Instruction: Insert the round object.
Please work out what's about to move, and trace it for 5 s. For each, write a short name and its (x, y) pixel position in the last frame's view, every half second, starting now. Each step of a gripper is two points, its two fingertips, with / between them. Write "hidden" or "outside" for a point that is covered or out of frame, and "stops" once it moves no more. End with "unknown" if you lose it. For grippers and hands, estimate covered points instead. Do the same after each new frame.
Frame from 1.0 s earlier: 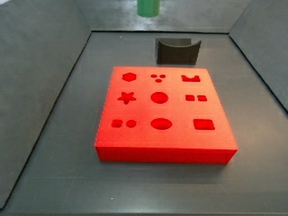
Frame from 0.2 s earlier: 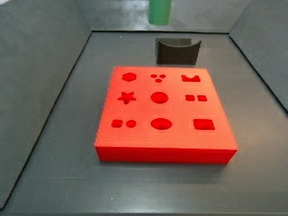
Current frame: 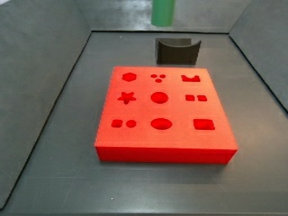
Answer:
green cylinder: (163, 13) (171, 25) (166, 39) (164, 41) (149, 37) (153, 52) (167, 60) (166, 71) (165, 76) (163, 75) (158, 78)
robot gripper: outside outside (155, 32)/(180, 35) (153, 33)/(178, 36) (136, 32)/(162, 32) (143, 48)/(167, 48) (157, 57)/(180, 56) (157, 68)/(179, 68) (156, 74)/(177, 72) (153, 74)/(175, 72) (148, 78)/(169, 76)

